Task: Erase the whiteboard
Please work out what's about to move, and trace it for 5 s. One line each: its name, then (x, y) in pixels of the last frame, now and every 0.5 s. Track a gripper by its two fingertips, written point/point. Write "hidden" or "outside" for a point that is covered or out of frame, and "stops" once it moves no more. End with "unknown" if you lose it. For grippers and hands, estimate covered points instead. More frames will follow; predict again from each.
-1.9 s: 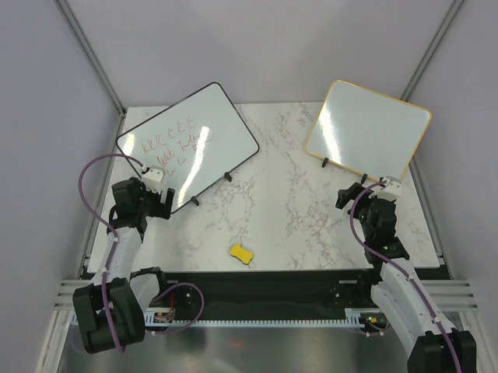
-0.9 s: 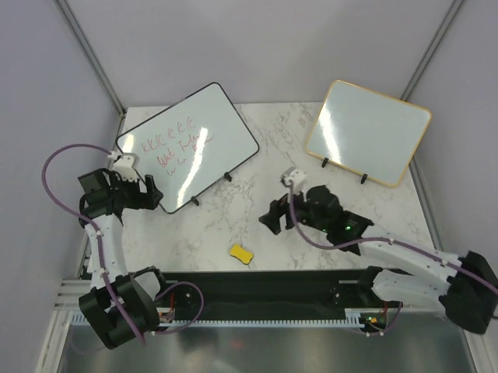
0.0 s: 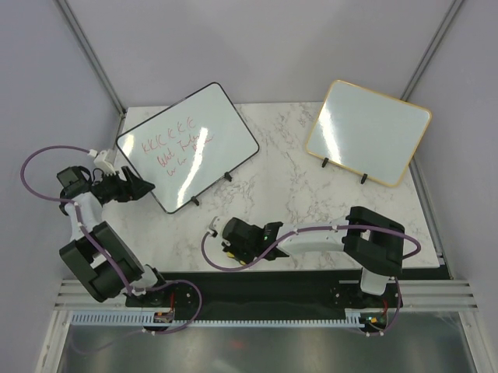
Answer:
yellow eraser: (237, 255) (236, 229) (217, 175) (198, 153) (193, 142) (184, 143) (183, 152) (208, 137) (176, 161) (199, 149) (188, 165)
robot's left gripper: (141, 186)/(154, 185) (142, 177)/(152, 176) (151, 172)/(152, 172) (154, 171)/(154, 171) stops
robot's right gripper: (239, 255)/(239, 255) (237, 227)/(237, 227) (218, 175)/(218, 175) (199, 152)/(199, 152) (195, 139)/(195, 139) (188, 140)/(188, 140) (168, 170)/(168, 170) (212, 136)/(212, 136) (164, 171)/(164, 171) (219, 137)/(219, 137) (191, 157)/(191, 157)

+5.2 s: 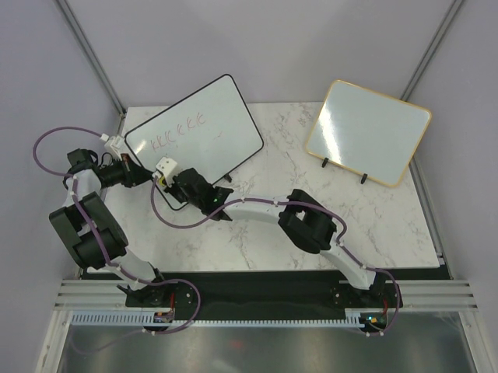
yellow eraser: (167, 185) (185, 167) (205, 148) (220, 134) (233, 133) (216, 135) (215, 131) (214, 133) (193, 145) (165, 151) (178, 128)
robot's right gripper: (171, 182)/(171, 182) (193, 162)/(193, 162) (187, 164)/(187, 164) (228, 131)/(228, 131) (229, 133)/(229, 133) (220, 136)/(220, 136) (210, 134)/(210, 134) (220, 134)/(220, 134) (191, 136)/(191, 136) (160, 160)/(160, 160) (199, 115)/(199, 115)

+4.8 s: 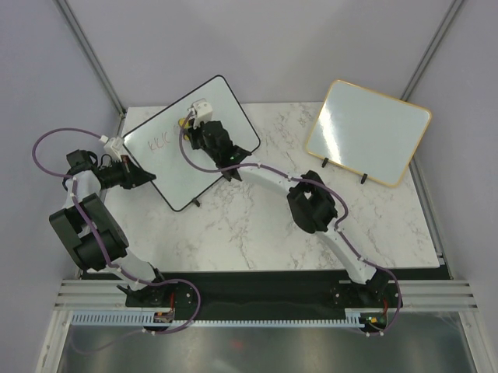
yellow eraser: (185, 129) (167, 127) (162, 134) (156, 141) (150, 154) (152, 152) (154, 149) (178, 125) (169, 126) (191, 106) (182, 113)
robot's right gripper: (188, 129)/(188, 129) (168, 128)/(168, 128) (149, 146)/(149, 146) (178, 123)/(178, 123) (153, 154)/(153, 154) (215, 114)/(215, 114) (165, 140)/(165, 140) (189, 119)/(189, 119) (172, 126)/(172, 126) (191, 107)/(191, 107) (185, 111)/(185, 111)

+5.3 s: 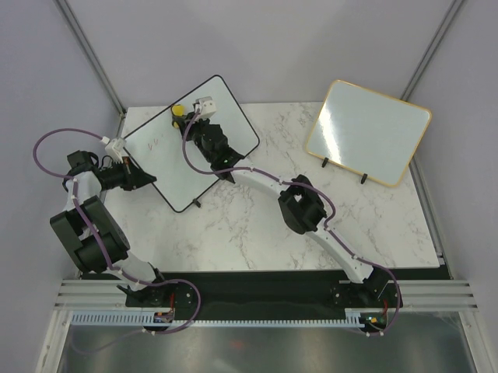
yellow eraser: (177, 117) (202, 115) (202, 122) (199, 116) (203, 120) (200, 110) (207, 109) (188, 118) (155, 135) (160, 126) (146, 138)
robot's right gripper: (180, 116)/(180, 116) (209, 117)/(209, 117) (199, 122)/(199, 122) (200, 120)/(200, 120) (201, 120)/(201, 120) (201, 111)/(201, 111) (208, 111)/(208, 111) (202, 109)/(202, 109) (141, 155)/(141, 155) (178, 110)/(178, 110) (139, 145)/(139, 145)

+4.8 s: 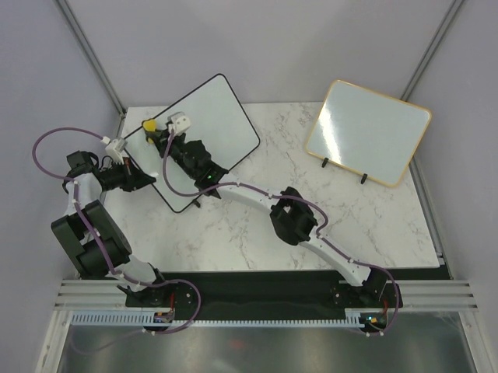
yellow eraser: (150, 131) (153, 133) (163, 127) (209, 146) (191, 148) (157, 151) (179, 112) (151, 126) (218, 106) (199, 149) (209, 160)
robot's right gripper: (151, 132)/(151, 132) (151, 134)/(151, 134) (166, 122)/(166, 122) (211, 146)/(211, 146) (190, 149)/(190, 149) (159, 150)/(159, 150) (200, 96)/(200, 96) (152, 124)/(152, 124) (240, 105)/(240, 105) (188, 161)/(188, 161) (224, 151)/(224, 151)

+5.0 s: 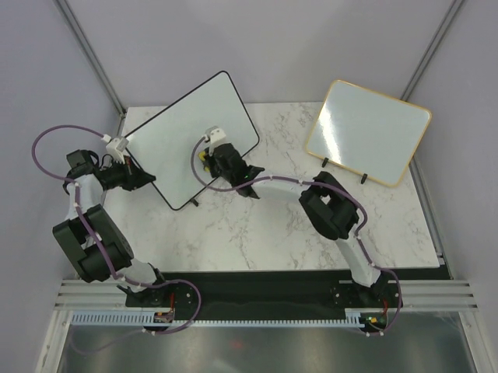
yellow eraser: (206, 161) (247, 155) (269, 153) (281, 175) stops
black-framed whiteboard: (193, 139) (187, 144) (184, 146) (184, 146) (181, 150) stops
robot's left gripper: (153, 177)/(153, 177) (147, 182)/(147, 182) (144, 185)/(144, 185) (144, 185)/(144, 185) (134, 186)/(138, 187) (127, 183)/(134, 185) (120, 181)/(138, 186) (117, 179)/(138, 185) (102, 181)/(127, 182) (107, 208)/(132, 204) (112, 219)/(137, 214)
robot's right gripper: (209, 160)/(209, 160) (250, 152)/(250, 152) (276, 159)/(276, 159) (271, 178)/(289, 172) (266, 176)/(286, 170) (264, 176)/(284, 169) (263, 175)/(283, 168) (264, 174)/(284, 168) (302, 159)/(324, 160) (336, 177)/(359, 185) (338, 182)/(362, 191)

